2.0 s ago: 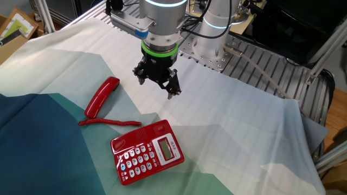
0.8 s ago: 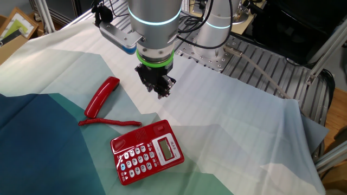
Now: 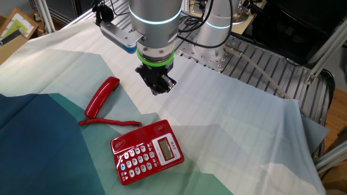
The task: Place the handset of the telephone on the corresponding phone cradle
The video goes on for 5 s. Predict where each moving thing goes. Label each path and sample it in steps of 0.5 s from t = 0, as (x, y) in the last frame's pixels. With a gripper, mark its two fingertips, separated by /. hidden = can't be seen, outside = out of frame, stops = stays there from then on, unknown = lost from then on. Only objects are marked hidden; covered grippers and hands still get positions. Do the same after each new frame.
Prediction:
black two-finger gripper: (154, 94)/(156, 95) (154, 94)/(156, 95) (152, 94)/(154, 95) (150, 94)/(152, 95) (139, 95)/(141, 96) (127, 96)/(129, 97) (127, 96)/(129, 97) (127, 96)/(129, 97) (120, 96)/(123, 97) stops

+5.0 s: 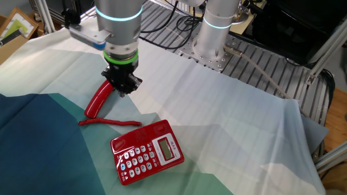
black two-finger gripper: (120, 96)/(123, 97) (120, 96)/(123, 97) (120, 97)/(123, 99) (100, 99)/(102, 100) (97, 94)/(99, 95) (97, 94)/(99, 95) (97, 94)/(99, 95) (91, 90)/(106, 97) (91, 90)/(106, 97) (88, 88)/(110, 97) (88, 88)/(110, 97)

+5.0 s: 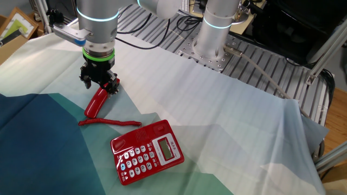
black two-finger gripper: (88, 88)/(110, 97) (89, 91)/(109, 99) (90, 94)/(108, 101) (91, 96)/(107, 102) (91, 96)/(107, 102) (91, 96)/(107, 102) (92, 97)/(105, 102) (93, 96)/(105, 101) (94, 95)/(105, 100) (94, 95)/(105, 100) (96, 94)/(107, 99)

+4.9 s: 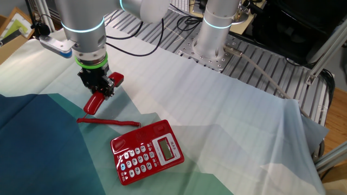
red telephone handset: (103, 93) (107, 91) (110, 91) (114, 91) (118, 95) (124, 97) (127, 101) (127, 104) stops
black two-finger gripper: (95, 94)/(106, 99) (100, 93)/(109, 99) (104, 93)/(113, 99) (107, 93)/(115, 100) (112, 97)/(120, 104) (118, 99)/(124, 107) (121, 103)/(127, 111) (121, 106)/(127, 114) stops

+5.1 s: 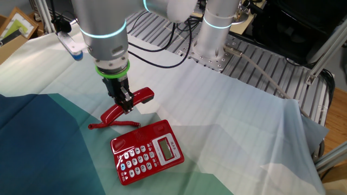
red telephone handset: (127, 105) (127, 105) (132, 109) (132, 109) (133, 112) (135, 127) (136, 129) (136, 132) (136, 134) stops
black two-finger gripper: (121, 106)/(127, 114) (121, 106)/(127, 114) (127, 110)/(132, 119) (127, 111)/(133, 119) (129, 113)/(134, 122) (132, 129)/(136, 138) (132, 131)/(136, 141) (131, 133)/(134, 142) (131, 135)/(134, 145) stops

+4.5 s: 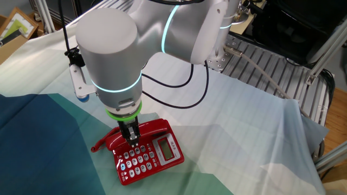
black two-finger gripper: (131, 135)/(134, 145) (132, 135)/(136, 145) (134, 135)/(137, 145) (134, 135)/(138, 145) (134, 135)/(138, 145) (134, 135)/(138, 145) (133, 136)/(137, 146) (134, 136)/(138, 146) (133, 135)/(137, 148) (132, 131)/(137, 146) (130, 124)/(138, 139)

